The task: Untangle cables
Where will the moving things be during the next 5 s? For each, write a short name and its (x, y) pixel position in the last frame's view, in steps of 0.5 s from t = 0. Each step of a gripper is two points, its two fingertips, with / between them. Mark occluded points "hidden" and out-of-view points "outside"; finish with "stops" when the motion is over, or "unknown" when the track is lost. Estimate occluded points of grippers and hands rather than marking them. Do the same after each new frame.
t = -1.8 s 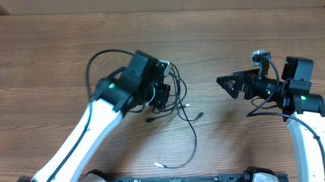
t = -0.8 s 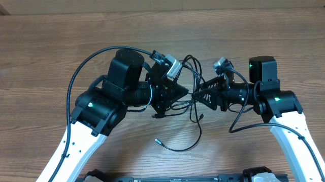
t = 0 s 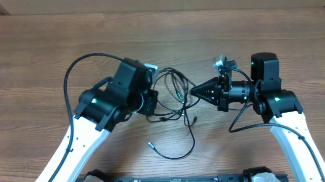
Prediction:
short black cable: (182, 97) (177, 98) (188, 93) (189, 95) (190, 96) (199, 97) (205, 96) (204, 94) (193, 96) stops
black cable with silver tip: (175, 115) (166, 120) (167, 120) (170, 114) (174, 108) (183, 107) (190, 108) (191, 109) (185, 111) stops
long black USB cable: (169, 98) (159, 101) (158, 103) (167, 95) (175, 89) (186, 92) (193, 94) (194, 94) (181, 98) stops
robot's left gripper: (152, 99)/(152, 99) (138, 101)/(138, 101) (139, 103)/(139, 103) (156, 98)/(156, 98) (182, 83)/(182, 83) (199, 91)/(199, 91) (207, 93)/(207, 93) (195, 89)/(196, 89) (167, 82)/(179, 86) (183, 84)/(191, 85) (183, 84)/(184, 84)
robot's right gripper: (192, 91)/(192, 91) (191, 92)/(191, 92) (222, 65)/(224, 64) (221, 73)/(231, 72) (203, 89)/(213, 79) (202, 90)/(211, 81) (205, 88)/(215, 81) (207, 86)/(207, 86) (197, 90)/(197, 90) stops

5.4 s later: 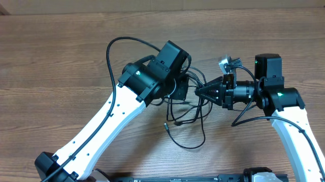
short black cable: (194, 98) (172, 98) (179, 96) (184, 98) (194, 102) (196, 103) (181, 97) (151, 99) (166, 106) (186, 104) (185, 98)
black cable with silver tip: (188, 110) (170, 114) (178, 108) (184, 109) (193, 112) (193, 114) (171, 109) (154, 111) (166, 113) (178, 110) (179, 104)
long black USB cable: (182, 100) (162, 101) (170, 99) (176, 100) (185, 104) (186, 105) (162, 100) (139, 100) (153, 104) (171, 102) (171, 95)
robot's left gripper: (180, 90)/(180, 90) (154, 91)/(154, 91) (166, 89)/(166, 89) (175, 91)/(175, 91) (187, 95)/(187, 95) (182, 97)/(182, 97) (132, 100)/(133, 100) (118, 100)/(118, 100) (166, 94)/(166, 94) (189, 97)/(189, 97) (186, 89)/(186, 89)
robot's right gripper: (196, 92)/(197, 90) (198, 89)/(200, 87) (195, 94)/(201, 85) (197, 92)/(202, 85) (199, 90)/(202, 85) (200, 89)/(200, 89) (198, 90)/(198, 90) (198, 93)/(204, 87) (196, 97)/(207, 84) (196, 100)/(206, 86) (198, 100)/(205, 91)

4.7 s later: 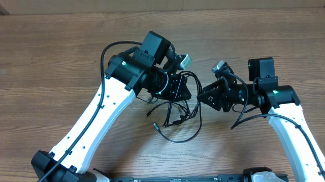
short black cable: (186, 103) (185, 95) (190, 94) (191, 97) (191, 98) (192, 98) (187, 100) (182, 102) (176, 104) (176, 105) (177, 107)
black cable with silver tip: (179, 109) (179, 100) (183, 98) (181, 102) (181, 102) (183, 101) (180, 102) (176, 104) (172, 106) (170, 107) (169, 107)
long black USB cable: (172, 100) (170, 92) (176, 90) (178, 93) (180, 94) (181, 94) (174, 96) (165, 99) (156, 102) (156, 104) (157, 105)
robot's left gripper: (190, 96)/(190, 96) (189, 86)/(189, 86) (197, 86)/(197, 86) (208, 91)/(208, 91) (190, 93)/(190, 93) (202, 87)/(203, 87) (211, 90)/(212, 90) (152, 99)/(152, 99) (137, 94)/(137, 94) (148, 88)/(152, 88) (140, 88)/(169, 87)
robot's right gripper: (199, 97)/(204, 90) (197, 101)/(206, 90) (196, 102)/(205, 92) (197, 101)/(204, 93) (201, 97)/(201, 97) (199, 99)/(203, 94) (201, 97)/(201, 96) (200, 92)/(200, 92) (217, 77)/(227, 77) (213, 84)/(228, 88) (213, 85)/(228, 88)

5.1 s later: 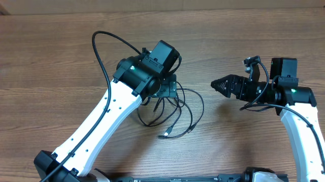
short black cable: (177, 107) (176, 108) (176, 110) (176, 111) (176, 112) (176, 112) (176, 112) (177, 112) (178, 112) (180, 110) (184, 102)
long black USB cable: (157, 106) (153, 105) (152, 105) stops
robot's left gripper: (140, 88)/(168, 88) (149, 89)/(177, 90) (138, 84)/(167, 83) (101, 73)/(129, 71) (98, 65)/(126, 70) stops
robot's right gripper: (213, 85)/(228, 88) (213, 85)/(229, 89) (212, 97)/(228, 104) (200, 107)/(216, 111) (172, 123)/(192, 129) (163, 120)/(179, 126) (158, 131)/(177, 138) (154, 136)/(169, 140) (157, 135)/(169, 139) (163, 136)/(163, 136) (179, 83)/(179, 83)

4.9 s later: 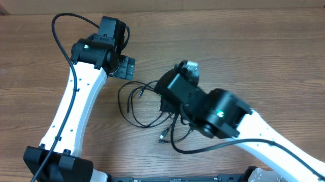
short black cable: (181, 107) (202, 69) (232, 40) (244, 37) (244, 30) (221, 20) (231, 34) (255, 50) (260, 54) stops
robot's right gripper: (173, 92)/(173, 92) (233, 28)/(233, 28) outside outside outside outside outside (281, 1)/(309, 16) (267, 22)/(293, 34) (266, 36)/(293, 45) (290, 48)/(317, 57)

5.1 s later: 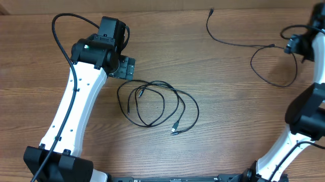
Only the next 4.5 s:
short black cable: (260, 54) (260, 54) (260, 54) (267, 48) (289, 46) (301, 48) stops
robot's right gripper: (293, 53)/(320, 62) (285, 52)/(312, 56) (287, 55)/(297, 57) (303, 48)/(303, 48) outside outside (317, 68)/outside (306, 75)/(321, 95) (310, 82)/outside (307, 84)/outside

